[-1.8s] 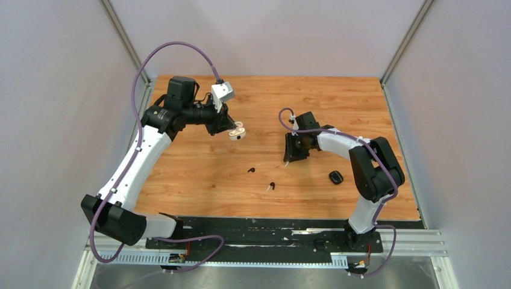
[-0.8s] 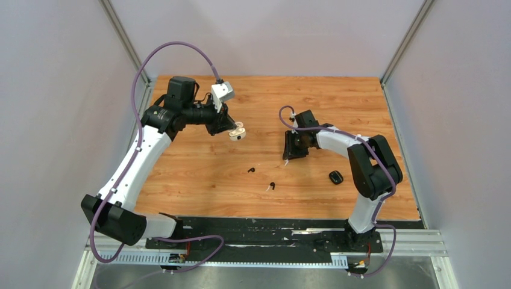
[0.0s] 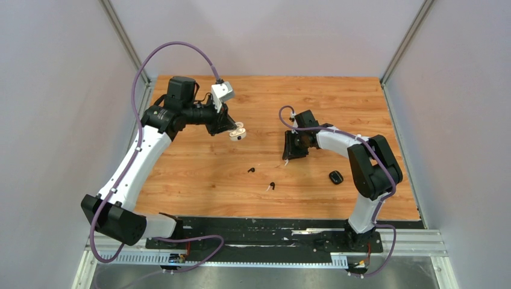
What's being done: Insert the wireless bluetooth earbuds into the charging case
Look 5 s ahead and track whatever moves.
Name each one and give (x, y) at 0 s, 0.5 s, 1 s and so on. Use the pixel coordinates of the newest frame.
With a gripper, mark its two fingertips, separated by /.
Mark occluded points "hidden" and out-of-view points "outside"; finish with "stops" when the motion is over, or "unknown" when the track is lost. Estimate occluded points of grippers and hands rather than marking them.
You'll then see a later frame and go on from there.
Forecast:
white charging case: (237, 132) (238, 133) (238, 133) (238, 133) (242, 130) (247, 126) (247, 126) (246, 126) (245, 125) stops
white earbud: (287, 162) (287, 163) (288, 163) (288, 163) (275, 142) (260, 117) (249, 120) (238, 124) (234, 124) stops
robot's left gripper: (235, 124)/(236, 126) (236, 125)/(237, 127) (236, 125)/(237, 127) (236, 125)/(237, 127) (236, 126)/(237, 128) (246, 118)/(247, 120) (248, 116)/(248, 118) (246, 116)/(246, 118) stops
robot's right gripper: (284, 158)/(289, 158) (285, 159)/(290, 159) (285, 160)/(291, 160) (286, 160)/(289, 160) (280, 142)/(281, 142) (262, 118)/(261, 116) (243, 124)/(242, 122) (237, 125)/(236, 123) stops

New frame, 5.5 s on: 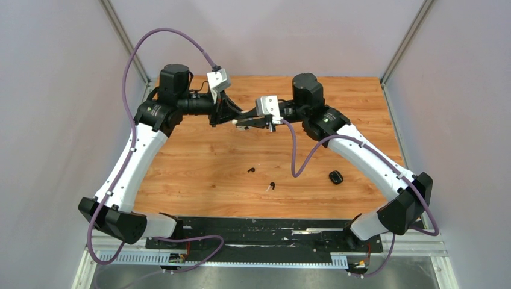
white charging case: (243, 122) (242, 122) (242, 122) (241, 123) (237, 126) (228, 129) (218, 131) (208, 134) (211, 135) (217, 138) (221, 138)
white earbud: (235, 122) (236, 122) (237, 131) (243, 176) (250, 210) hidden hidden hidden hidden (287, 171) (274, 172)
robot's left gripper: (243, 113)/(244, 115) (244, 113)/(244, 115) (244, 113)/(244, 115) (244, 112)/(244, 114) (235, 119)/(236, 121) (221, 118)/(223, 119) (204, 125)/(206, 126) (201, 128)/(203, 129) (204, 129)/(206, 130) (212, 132)/(213, 133) (216, 133)/(218, 134)
robot's right gripper: (236, 123)/(236, 121) (237, 125)/(236, 121) (237, 126)/(236, 119) (238, 124)/(237, 117) (247, 131)/(247, 111) (258, 155)/(259, 142) (249, 201)/(245, 192) (251, 215)/(247, 208) (256, 197)/(256, 194) (280, 169)/(282, 168) (282, 159)/(287, 157)

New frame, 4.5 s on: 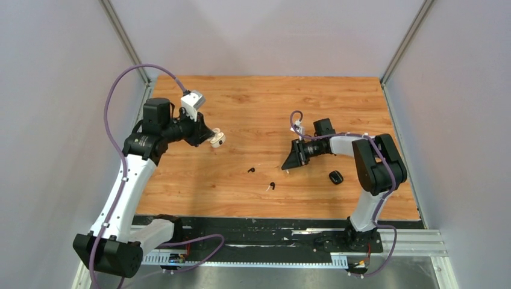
white charging case: (217, 138) (221, 138) (219, 132) (218, 130) (218, 129) (218, 129) (220, 128) (228, 125) (235, 123) (234, 124) (234, 128)
white earbud: (287, 171) (273, 172) (273, 173) (272, 173) (271, 172) (271, 170) (268, 152) (256, 120) (241, 118) (252, 131) (286, 153)
robot's left gripper: (212, 132)/(214, 133) (216, 132)/(218, 133) (214, 124)/(215, 125) (213, 123)/(214, 125) (213, 123)/(214, 124) (212, 123)/(214, 124) (213, 124)/(214, 125) (224, 120)/(226, 121) (231, 118)/(232, 119) (231, 119)/(233, 119) (228, 123)/(230, 124)
robot's right gripper: (281, 168)/(282, 167) (282, 156)/(287, 154) (269, 170)/(275, 165) (272, 174)/(277, 172) (272, 174)/(277, 173) (271, 173)/(274, 171) (276, 162)/(277, 161) (263, 114)/(263, 112) (244, 117)/(244, 116) (237, 119)/(237, 118) (254, 120)/(253, 112)

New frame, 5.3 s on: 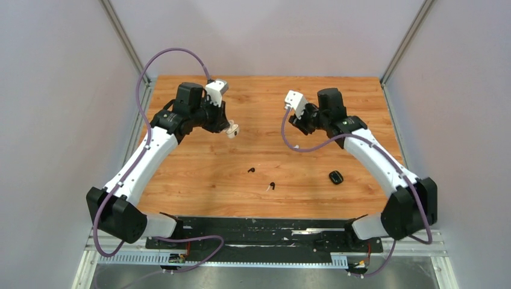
white charging case: (232, 129) (230, 128) (225, 127) (224, 125) (224, 125) (224, 125) (225, 126) (227, 127) (227, 124) (225, 123) (222, 123)
white earbud: (296, 147) (295, 148) hidden hidden hidden (289, 152) (285, 165) (279, 179) (275, 180) (275, 180) hidden
robot's left gripper: (227, 124)/(229, 125) (225, 123)/(226, 123) (220, 122)/(221, 123) (219, 120)/(220, 121) (218, 119)/(220, 120) (218, 119)/(220, 120) (221, 121)/(222, 122) (221, 122)/(223, 122) (221, 119)/(223, 120) (218, 116)/(220, 117) (215, 116)/(217, 117)
robot's right gripper: (292, 125)/(296, 117) (298, 148)/(302, 141) (300, 150)/(298, 140) (297, 146)/(295, 139) (297, 148)/(293, 141) (294, 150)/(293, 148) (289, 175)/(290, 175) (291, 165)/(297, 167) (286, 146)/(288, 138) (274, 169)/(284, 160) (273, 183)/(281, 174)

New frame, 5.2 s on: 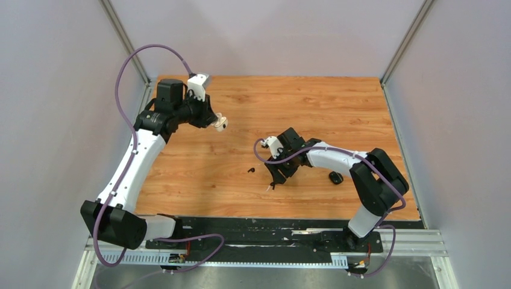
white charging case: (220, 122) (220, 122) (220, 122) (220, 122) (220, 123) (220, 124) (220, 124) (222, 124) (236, 122) (246, 119) (242, 114)
white earbud: hidden hidden (276, 174) (275, 174) (274, 175) (274, 175) hidden (277, 161) (264, 108) (247, 116) (237, 120)
robot's left gripper: (214, 117)/(216, 118) (214, 117)/(216, 117) (214, 118)/(216, 118) (214, 118)/(216, 118) (214, 118)/(216, 118) (214, 118)/(215, 119) (213, 119)/(215, 119) (215, 120)/(216, 121) (234, 117)/(236, 118) (243, 115)/(245, 115) (238, 110)/(240, 110)
robot's right gripper: (275, 183)/(283, 174) (278, 179)/(285, 169) (283, 174)/(289, 166) (277, 175)/(284, 170) (276, 177)/(281, 174) (276, 174)/(280, 171) (276, 172)/(280, 169) (282, 166)/(283, 165) (264, 105)/(265, 103) (249, 117)/(249, 115) (238, 118)/(237, 116)

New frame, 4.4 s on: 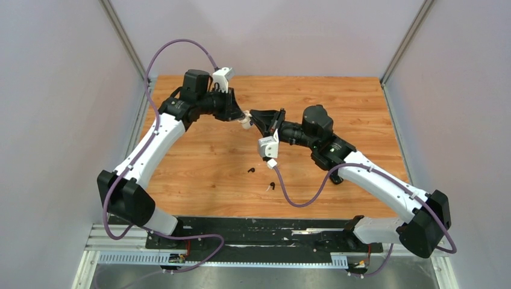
white earbud: (248, 115) (237, 120) hidden hidden hidden hidden hidden hidden hidden hidden hidden
robot's right gripper: (250, 116)/(250, 114) (238, 120)/(237, 119) (241, 109)/(241, 108) (241, 109)/(241, 108) (241, 110)/(241, 109) (240, 112)/(240, 110) (241, 115)/(241, 113) (240, 117)/(240, 116) (243, 121)/(242, 118) stops

